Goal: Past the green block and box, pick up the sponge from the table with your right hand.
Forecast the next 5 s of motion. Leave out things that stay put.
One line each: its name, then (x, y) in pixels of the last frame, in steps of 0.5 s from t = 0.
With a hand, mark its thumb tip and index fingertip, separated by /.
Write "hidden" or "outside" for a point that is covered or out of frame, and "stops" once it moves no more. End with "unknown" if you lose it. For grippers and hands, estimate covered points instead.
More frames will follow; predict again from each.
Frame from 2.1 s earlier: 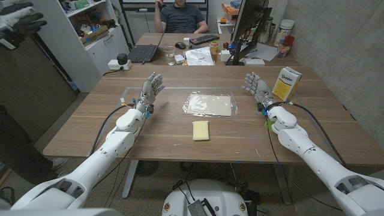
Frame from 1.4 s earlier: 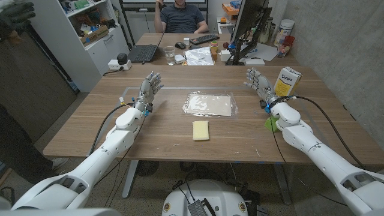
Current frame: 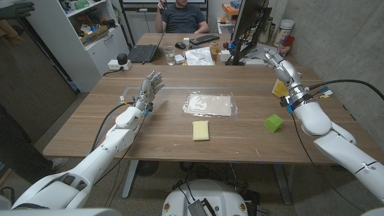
right robot hand: (264, 61)/(265, 49) (263, 52)/(263, 41) (248, 60)/(251, 42) (230, 70)/(235, 46) (212, 80)/(218, 53) (201, 89)/(205, 62) (197, 98)/(200, 71) (192, 107)/(195, 80) (188, 113)/(190, 87) (185, 118)/(187, 94) (187, 123)/(188, 100)

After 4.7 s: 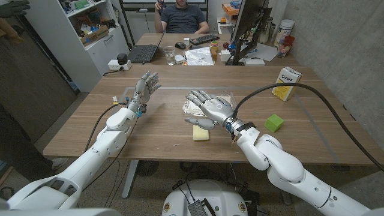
yellow sponge: (200, 131) (200, 131) (200, 131) (200, 131) (200, 131) (201, 130) (201, 129) (202, 126) (202, 120) (202, 114) (202, 108)
right robot hand: (185, 120)/(186, 97) (189, 125)/(189, 102) (193, 131)/(192, 108) (195, 136)/(192, 113) (196, 141)/(191, 120) (200, 141)/(188, 125) (203, 137)/(191, 129) (202, 131)/(193, 129) (201, 125)/(193, 125) (201, 118)/(193, 118) (201, 111)/(194, 112)

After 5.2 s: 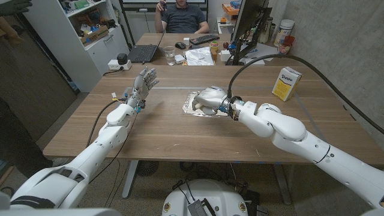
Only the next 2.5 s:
yellow sponge: (202, 105) (202, 98) (202, 91) (203, 85) (205, 81) (206, 79)
right robot hand: (202, 109)/(194, 109) (200, 102)/(193, 102) (201, 94)/(192, 93) (202, 88)/(192, 86) (203, 85)/(193, 82) (205, 83)/(194, 79)

